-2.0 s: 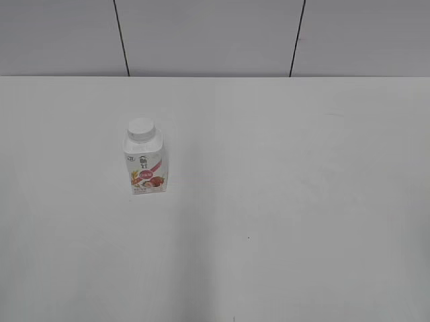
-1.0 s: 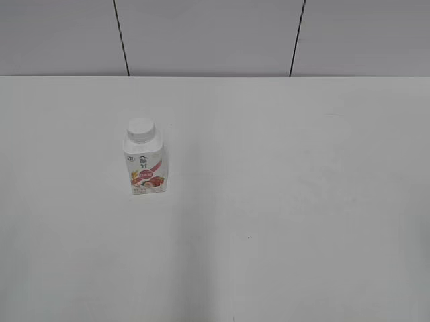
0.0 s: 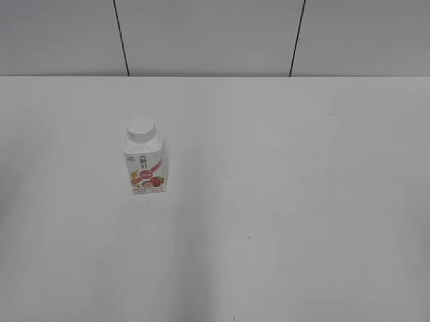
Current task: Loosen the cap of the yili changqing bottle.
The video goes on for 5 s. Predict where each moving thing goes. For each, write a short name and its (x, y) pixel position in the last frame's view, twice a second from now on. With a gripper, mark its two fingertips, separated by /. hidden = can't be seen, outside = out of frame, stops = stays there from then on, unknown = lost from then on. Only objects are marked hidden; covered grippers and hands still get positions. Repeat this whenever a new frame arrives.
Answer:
white yogurt bottle: (145, 158) (145, 158) (145, 158) (145, 158) (145, 158) (145, 158) (145, 158) (146, 157) (146, 156) (151, 158) (179, 166)
robot's left gripper: outside outside (47, 96)/(62, 100) (78, 113)/(91, 120) (81, 125)/(101, 142) (106, 147)/(120, 166) (119, 152)/(129, 171) (140, 160)/(146, 179) (162, 159)/(168, 179) (164, 160)/(168, 176) (195, 171)/(198, 189)

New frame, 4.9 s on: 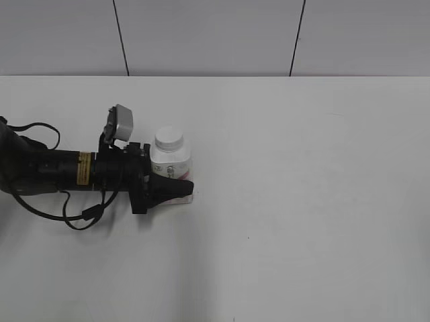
white yogurt bottle: (171, 166) (219, 164) (222, 165) (225, 167) stops
robot's left gripper: (188, 169)/(191, 187) (236, 166)/(240, 187) (239, 170)/(245, 188) stops
robot's right gripper: outside outside outside outside outside outside outside outside outside (347, 93)/(365, 95) (269, 99)/(292, 101)

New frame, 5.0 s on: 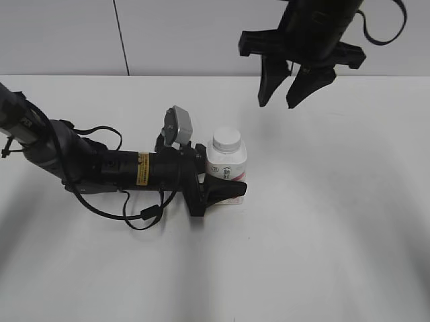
robot's right gripper: (263, 101)/(288, 103) (226, 122)/(261, 126) (208, 122)/(243, 129) (208, 124)/(243, 130) (208, 129)/(242, 135) (211, 140)/(241, 144) (214, 142)/(241, 146) (217, 147)/(238, 141) (226, 152)/(235, 137) (236, 151)/(239, 134) (235, 151)/(238, 134)

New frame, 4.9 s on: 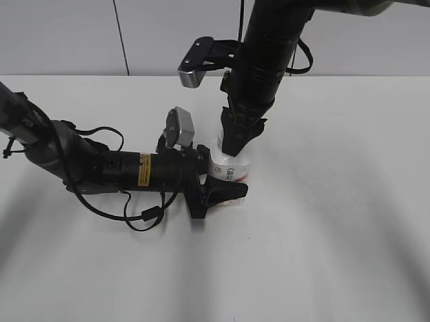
robot's right gripper: (235, 151)/(238, 134) (234, 151)/(238, 134) (236, 153)/(241, 134) (226, 128)/(237, 111) (223, 119)/(248, 112) (213, 122)/(241, 120) (215, 129)/(243, 130) (214, 129)/(243, 131) (212, 137)/(241, 139) (215, 139)/(241, 140) (219, 143)/(238, 136)

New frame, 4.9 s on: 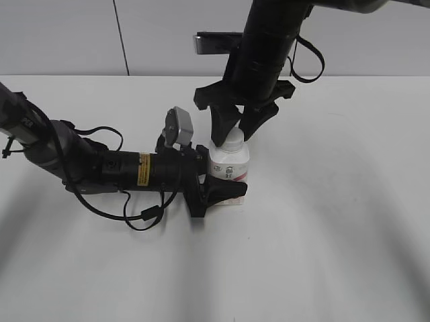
robot's right gripper: (217, 142)/(239, 137) (225, 148)/(231, 132) (233, 148)/(230, 130) (233, 148)/(230, 130) (235, 150)/(233, 128) (234, 151)/(235, 127) (235, 147)/(239, 121) (236, 146)/(245, 121) (227, 125)/(256, 112) (218, 127)/(255, 127) (217, 130)/(254, 131)

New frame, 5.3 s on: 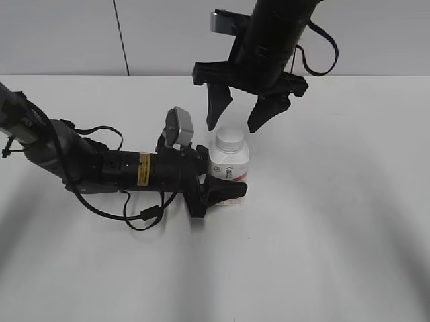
robot's right gripper: (211, 126)/(248, 128) (209, 126)/(245, 129) (210, 146)/(246, 147) (211, 147)/(246, 148) (210, 144)/(245, 145) (211, 146)/(247, 147) (209, 136)/(244, 137) (215, 136)/(245, 137) (218, 136)/(243, 136) (221, 141)/(238, 131) (229, 143)/(232, 127)

